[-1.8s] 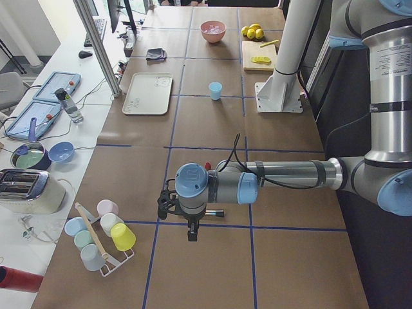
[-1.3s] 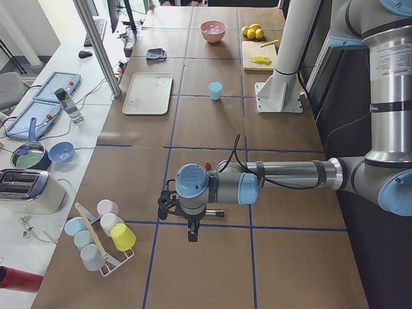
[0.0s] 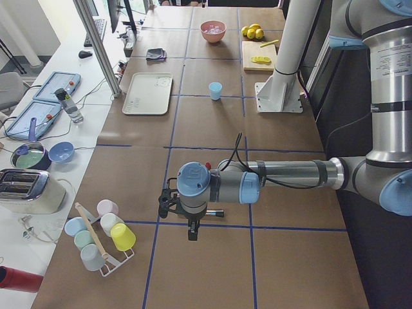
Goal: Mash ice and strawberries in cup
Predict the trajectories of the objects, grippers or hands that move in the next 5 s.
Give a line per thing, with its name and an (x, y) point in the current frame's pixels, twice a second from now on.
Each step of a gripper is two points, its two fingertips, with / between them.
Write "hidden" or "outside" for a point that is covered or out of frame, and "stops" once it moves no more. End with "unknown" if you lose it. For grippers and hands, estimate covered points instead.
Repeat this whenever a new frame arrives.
robot's right gripper: (203, 7)/(202, 2) (204, 12)/(204, 6) (207, 17)/(207, 12) (209, 22)/(209, 18) (209, 25)/(208, 21) (209, 26)/(209, 23) (210, 28)/(210, 24) stops

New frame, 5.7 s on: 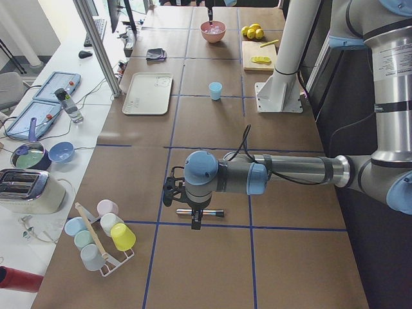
ice cube: (211, 24) (203, 18) (196, 28) (199, 46) (214, 72) (217, 81) (217, 84) hidden hidden hidden hidden
robot's right gripper: (211, 26)/(211, 24) (204, 17)/(204, 16) (192, 21)/(192, 20) (196, 45)/(196, 44) (214, 72)/(214, 70) (218, 83)/(217, 81) (216, 85)/(216, 82) (216, 85)/(216, 81) (215, 83)/(215, 75) (203, 63)/(203, 56) (203, 43)/(202, 36)

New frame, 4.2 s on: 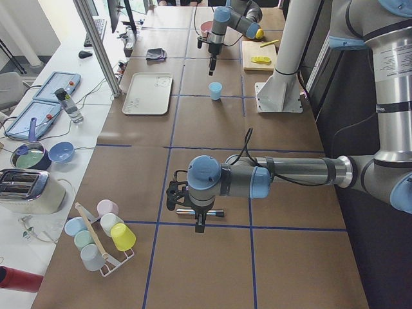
robot's left gripper: (200, 226)/(202, 202) (199, 225)/(201, 200) (199, 224)/(201, 200) (199, 222)/(201, 198) (200, 219)/(203, 195) stops
robot's right gripper: (212, 78)/(211, 70) (202, 55)/(201, 48) (204, 35)/(203, 28) (209, 23)/(208, 17) (211, 22)/(210, 16) (212, 25)/(211, 19) (213, 27)/(211, 22) (212, 30)/(209, 25) (212, 31)/(210, 27) stops

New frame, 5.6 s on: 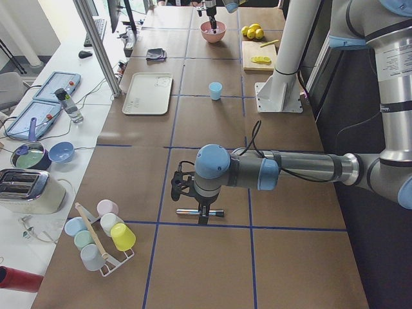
robot's right gripper: (215, 33)/(213, 30) (215, 33)/(213, 30) (215, 33)/(213, 30) (214, 33)/(213, 31) (214, 32)/(213, 30) (213, 24)/(212, 23) (208, 24)/(207, 23) (203, 37)/(202, 35) (212, 60)/(211, 58) (217, 74)/(216, 72) (215, 84)/(214, 81)

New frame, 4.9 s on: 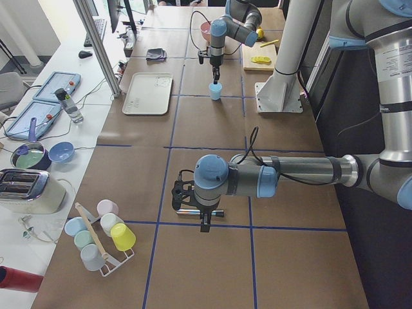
robot's right gripper: (215, 83)/(215, 80) (214, 86)/(214, 83) (216, 86)/(214, 78) (213, 65)/(211, 57) (211, 42)/(210, 35) (210, 28)/(210, 20) (212, 24)/(212, 17) (215, 27)/(214, 20) (216, 29)/(215, 22) stops

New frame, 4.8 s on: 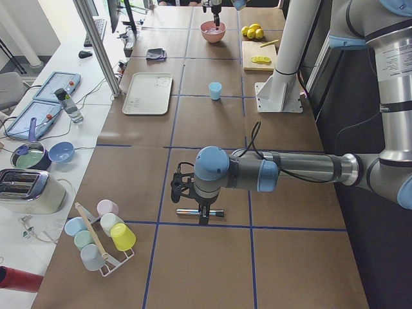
robot's right gripper: (217, 30)/(215, 24) (217, 31)/(215, 25) (217, 31)/(216, 26) (217, 30)/(216, 27) (216, 27)/(215, 26) (207, 24)/(207, 23) (204, 47)/(204, 45) (210, 72)/(210, 70) (214, 83)/(214, 80) (215, 84)/(214, 81) (215, 85)/(215, 78)

